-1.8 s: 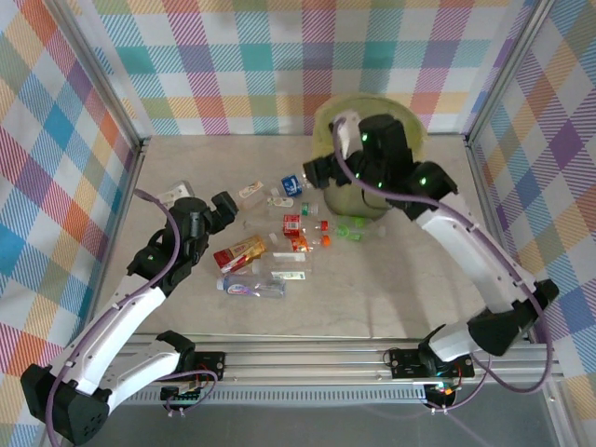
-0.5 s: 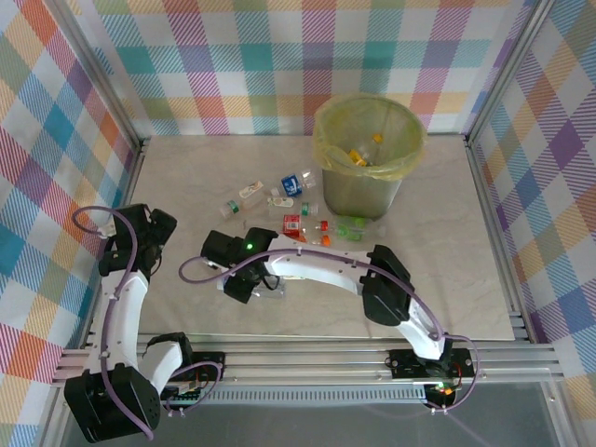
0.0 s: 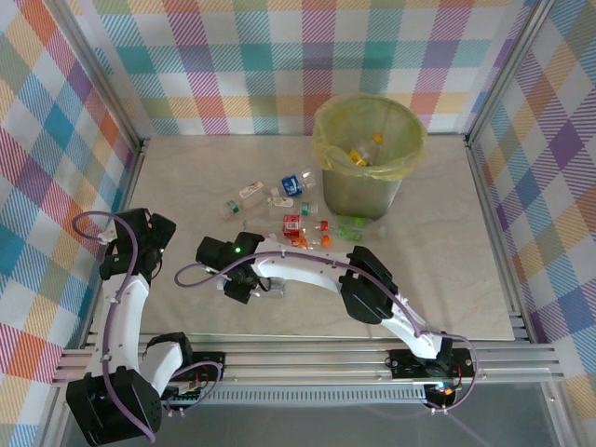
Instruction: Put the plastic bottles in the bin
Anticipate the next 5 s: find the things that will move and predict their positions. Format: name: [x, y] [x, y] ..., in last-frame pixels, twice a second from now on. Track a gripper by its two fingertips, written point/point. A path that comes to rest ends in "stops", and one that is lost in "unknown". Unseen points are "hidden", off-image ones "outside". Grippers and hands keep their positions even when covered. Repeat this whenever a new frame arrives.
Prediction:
clear bottle with purple label: [251, 286] [250, 292] [248, 296] [248, 293] [269, 253] [315, 174] [358, 101] [367, 119] [373, 136] [370, 151] hidden
robot's left gripper: [142, 257]/[161, 227] [142, 258]/[161, 228] [142, 259]/[160, 228] [140, 259]/[158, 228] [138, 258]/[156, 227] [146, 249]/[164, 219] [157, 234]/[173, 206] [177, 227]/[194, 202] [188, 217]/[207, 194] [193, 215]/[214, 193] [195, 216]/[218, 195]
robot's right gripper: [242, 292]/[252, 272] [242, 296]/[251, 277] [242, 307]/[251, 285] [245, 307]/[251, 291] [242, 279]/[250, 264] [283, 174]/[298, 163] [345, 103]/[363, 98] [361, 108]/[379, 106] [367, 131]/[386, 130] [364, 138]/[387, 137] [359, 125]/[394, 124]

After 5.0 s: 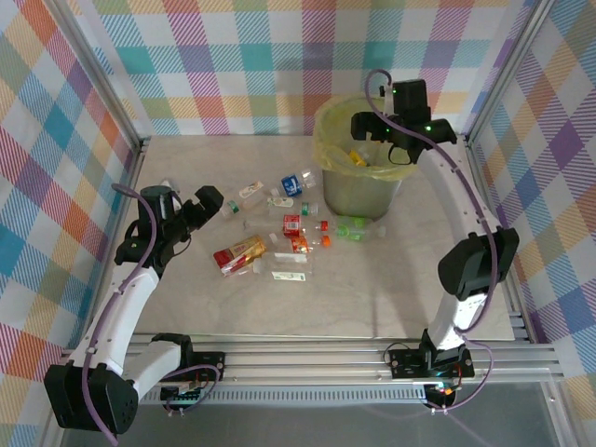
clear square bottle with white labels: [284, 266] [284, 266] [284, 266] [284, 266] [284, 266] [283, 266] [281, 268] [280, 268] [282, 247] [321, 184] [367, 116]
robot's left gripper: [195, 216]/[218, 196] [196, 221]/[219, 201] [190, 230]/[215, 210] [179, 238]/[205, 216] [177, 240]/[202, 217] [177, 240]/[202, 217] [177, 240]/[202, 216] [177, 240]/[202, 217] [176, 240]/[202, 216] [181, 238]/[206, 215] [186, 234]/[211, 212]
robot's right gripper: [359, 124]/[394, 124] [321, 162]/[356, 151] [290, 242]/[314, 216] [281, 271]/[294, 240] [280, 276]/[290, 245] [283, 280]/[290, 256] [283, 286]/[290, 264] [283, 282]/[288, 267] [279, 257]/[286, 242] [305, 189]/[321, 179] [352, 105]/[372, 104]

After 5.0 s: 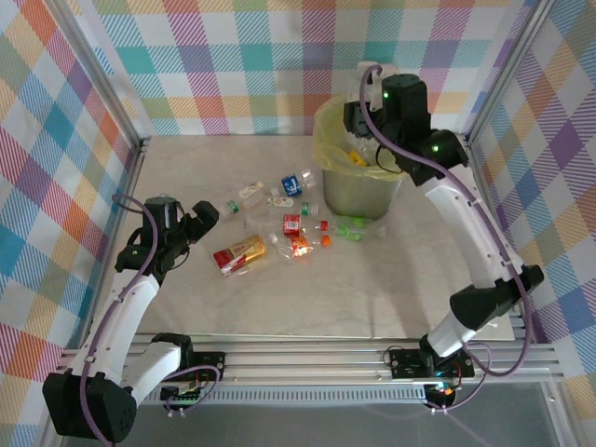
clear square bottle with white labels: [367, 116] [364, 129] [360, 136] [356, 139] [353, 142] [345, 147] stops
robot's left gripper: [186, 234]/[211, 212] [189, 234]/[213, 213] [190, 235]/[214, 213] [190, 235]/[214, 213] [190, 235]/[214, 213] [199, 229]/[226, 213] [207, 204]/[236, 198] [216, 188]/[243, 191] [229, 193]/[254, 197] [233, 190]/[256, 194] [233, 195]/[253, 197]
robot's right gripper: [351, 108]/[371, 106] [358, 100]/[374, 103] [350, 119]/[365, 124] [343, 131]/[362, 139] [349, 128]/[377, 139] [363, 126]/[397, 135] [381, 174]/[416, 182] [386, 192]/[420, 202] stops

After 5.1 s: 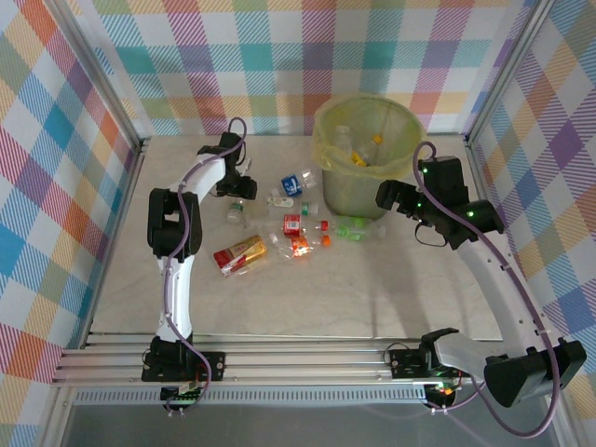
clear bottle with green neck band: [239, 199] [229, 176] [261, 179] [282, 183] [293, 184] [299, 184] [335, 147] [367, 111] [365, 124] [365, 141] [374, 156]
robot's left gripper: [233, 194]/[250, 197] [226, 176]/[242, 178] [250, 165]/[267, 171] [283, 166]/[298, 179] [294, 174]/[308, 187] [299, 177]/[312, 192] [284, 170]/[310, 196] [260, 164]/[293, 184] [257, 165]/[291, 182] stops
robot's right gripper: [385, 193]/[419, 203] [376, 186]/[408, 196] [362, 180]/[389, 188] [323, 180]/[346, 183] [293, 175]/[316, 172] [294, 170]/[308, 169] [318, 145]/[334, 147] [375, 87]/[394, 93] [365, 101]/[383, 107] [358, 112]/[379, 121] [364, 120]/[394, 131]

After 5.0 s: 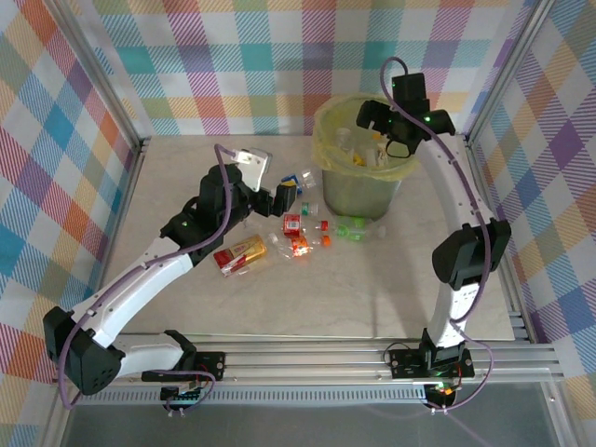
clear bottle with blue label: [294, 184] [294, 184] [294, 184] [294, 184] [293, 184] [288, 184] [284, 183] [271, 173] [250, 155] [242, 165] [262, 180]
robot's left gripper: [256, 169]/[291, 183] [249, 153]/[280, 162] [266, 164]/[292, 175] [278, 168]/[301, 178] [284, 175]/[306, 188] [280, 176]/[302, 188] [276, 177]/[291, 184] [261, 166]/[276, 172] [240, 145]/[258, 149] [228, 159]/[247, 162] [263, 178]/[280, 183]
robot's right gripper: [366, 117]/[398, 128] [374, 120]/[409, 131] [382, 156]/[416, 168] [380, 164]/[413, 176] [381, 163]/[413, 176] [380, 163]/[413, 176] [380, 163]/[412, 176] [377, 162]/[408, 175] [372, 165]/[402, 177] [360, 170]/[386, 180] [333, 177]/[358, 182]

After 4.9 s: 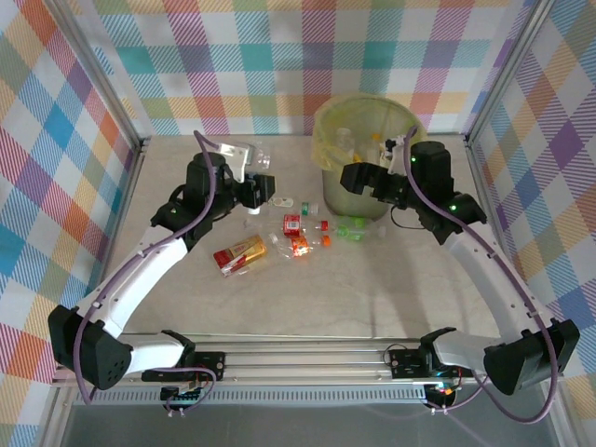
clear bottle with blue label: [258, 179] [279, 187] [293, 188] [296, 191] [299, 188] [332, 151] [364, 114] [361, 129] [357, 147] [358, 155] [359, 156]
robot's left gripper: [254, 174]/[272, 178] [280, 182]/[296, 189] [293, 188]/[308, 196] [298, 190]/[312, 198] [297, 186]/[315, 197] [280, 177]/[306, 192] [265, 180]/[296, 192] [259, 184]/[292, 194] [257, 186]/[290, 195] [254, 186]/[288, 194] [244, 199]/[278, 204]
robot's right gripper: [341, 174]/[366, 180] [304, 184]/[328, 183] [291, 174]/[314, 172] [288, 172]/[309, 170] [289, 170]/[302, 169] [320, 135]/[336, 137] [360, 87]/[382, 94] [358, 100]/[379, 107] [353, 116]/[374, 125] [358, 118]/[389, 132] [364, 117]/[399, 127]

